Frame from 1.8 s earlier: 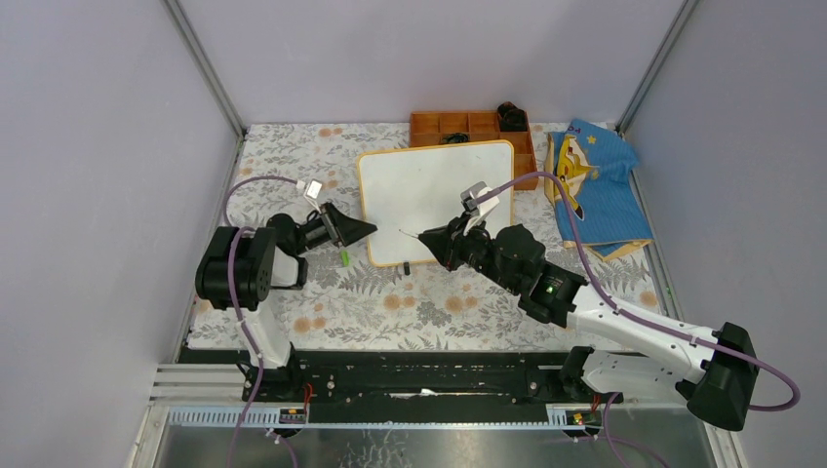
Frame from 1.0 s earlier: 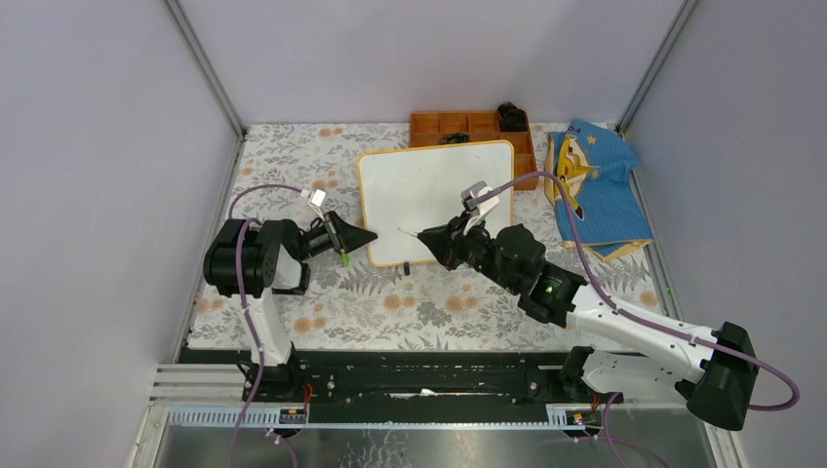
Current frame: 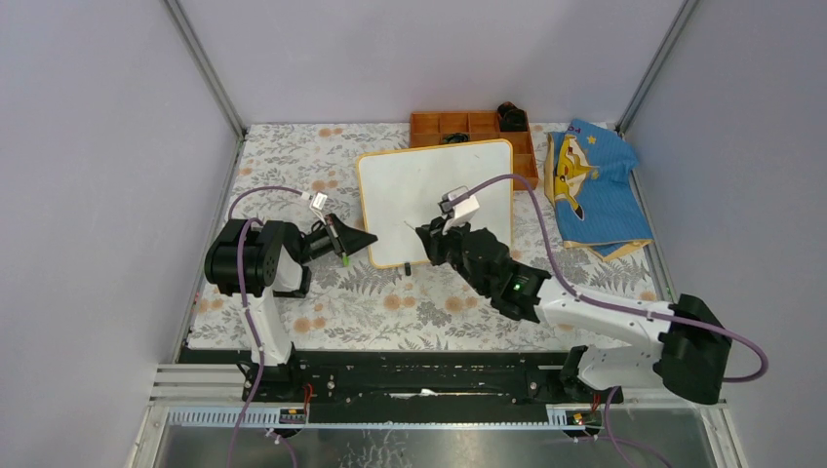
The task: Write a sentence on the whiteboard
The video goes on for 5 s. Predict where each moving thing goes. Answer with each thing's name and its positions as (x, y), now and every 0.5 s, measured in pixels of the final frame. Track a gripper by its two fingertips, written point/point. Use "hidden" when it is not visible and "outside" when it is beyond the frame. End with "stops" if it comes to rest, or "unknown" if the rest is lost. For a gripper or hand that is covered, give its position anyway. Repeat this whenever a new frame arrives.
white marker with green tip: (415, 229) (408, 217) (401, 204) (398, 198) (395, 194) (391, 195) (389, 197) (393, 202) (398, 206) (396, 212) (394, 213)
robot's right gripper: (419, 228)/(422, 226) (410, 206)/(413, 205) (402, 202)/(405, 201) (401, 194)/(404, 193) (398, 195)/(401, 195) (394, 191)/(397, 191) (389, 197)/(392, 196) (394, 201)/(397, 200) (403, 206)/(406, 205) (400, 211)/(403, 210) (391, 214)/(393, 213)

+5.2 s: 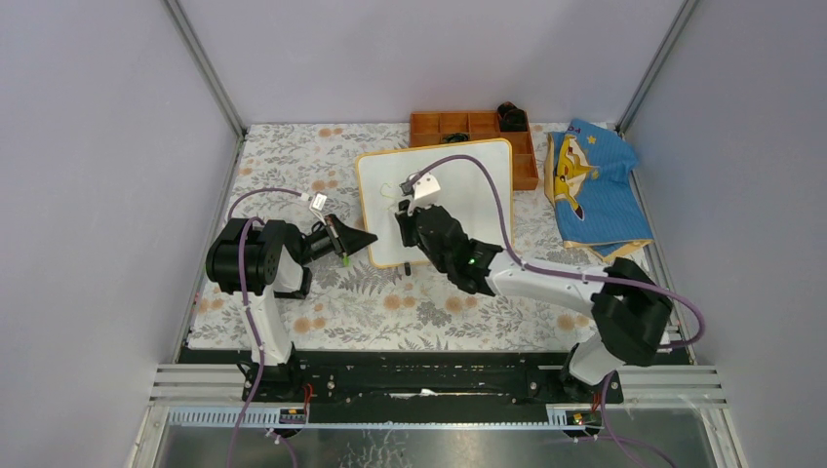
white marker with green tip: (397, 212) (431, 212) (425, 217) (416, 217) (408, 210) stops
robot's right gripper: (399, 213)/(401, 212) (432, 212)/(435, 211) (429, 217)/(432, 216) (419, 220)/(422, 219) (404, 204)/(407, 203) (406, 201)/(409, 200) (408, 208)/(411, 207) (408, 209)/(411, 208) (408, 200)/(410, 199) stops

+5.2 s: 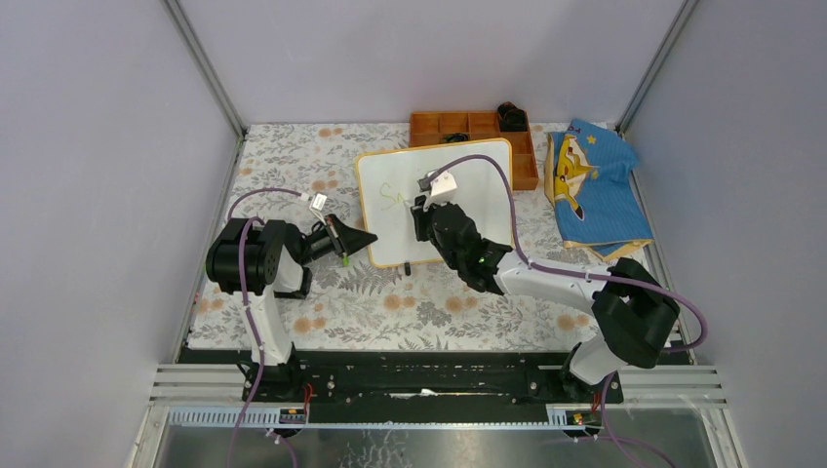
white marker with green tip: (412, 208) (412, 207) (412, 203) (414, 199) (420, 200) (426, 203) (428, 198) (427, 192) stops
robot's right gripper: (415, 207)/(417, 206) (415, 208)/(417, 207) (415, 201)/(418, 200) (417, 198)/(420, 198) (422, 201)/(425, 200) (427, 206)/(430, 205) (433, 195)/(436, 194) (429, 190)/(432, 190) stops

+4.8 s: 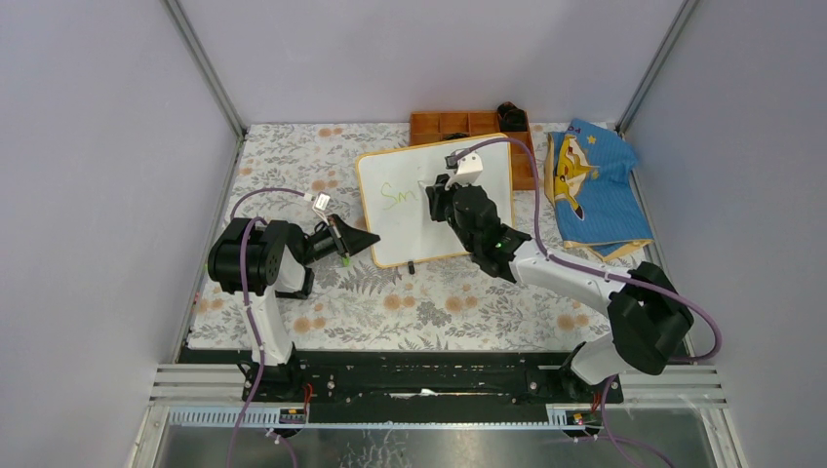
white marker with green tip: (428, 187) (428, 189) (426, 191) (426, 194) (429, 200) (432, 206) (446, 197) (452, 186) (442, 181) (435, 178) (435, 182)
robot's right gripper: (430, 188)/(433, 187) (430, 188)/(433, 188) (430, 192)/(433, 191) (430, 194)/(433, 193) (432, 201)/(435, 200) (436, 206)/(439, 206) (442, 198)/(445, 198) (457, 186)/(459, 186) (442, 181)/(445, 180) (436, 177)/(438, 176) (438, 183)/(441, 183)

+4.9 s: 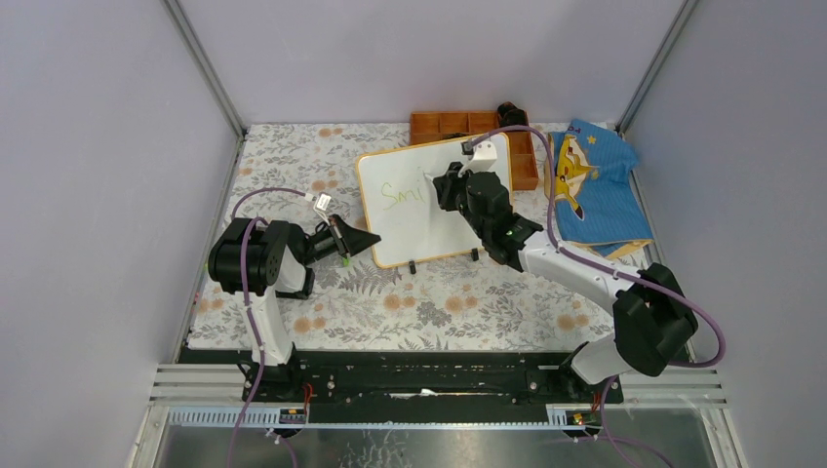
white marker with green tip: (434, 180) (441, 194) (446, 202) (448, 195) (447, 194) (450, 194) (452, 191) (453, 188) (452, 191) stops
robot's right gripper: (437, 180)/(440, 180) (444, 197)/(447, 197) (449, 202)/(451, 202) (452, 194)/(455, 194) (449, 194)/(452, 194) (453, 193)/(456, 193) (455, 192)/(458, 192) (458, 188)/(461, 188) (453, 187)/(456, 186) (451, 190)/(454, 190) (456, 199)/(458, 198)

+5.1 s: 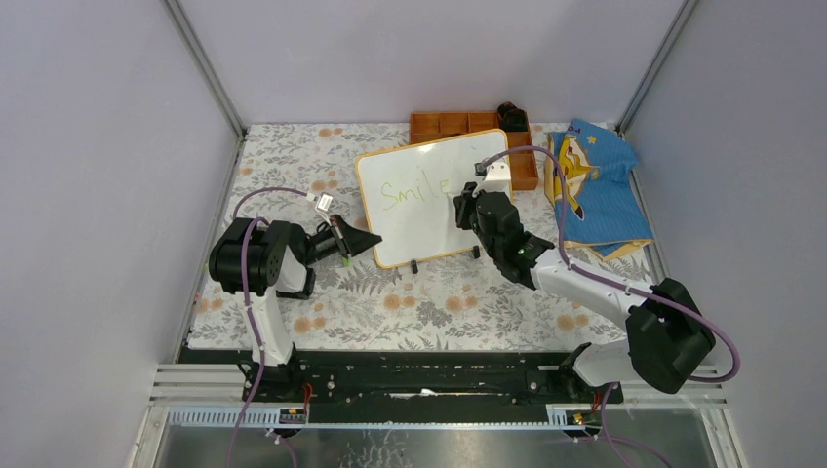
white marker with green tip: (455, 198) (463, 201) (469, 200) (468, 200) (466, 200) (466, 199) (469, 200) (429, 242) (413, 239) (403, 239) (397, 238)
robot's right gripper: (458, 198)/(461, 198) (467, 200)/(469, 200) (473, 200)/(476, 200) (473, 199)/(476, 199) (470, 199)/(473, 199) (468, 201)/(471, 201) (468, 198)/(471, 197) (430, 241)/(433, 240) (412, 238)/(415, 236) (404, 238)/(407, 236) (401, 239)/(404, 238)

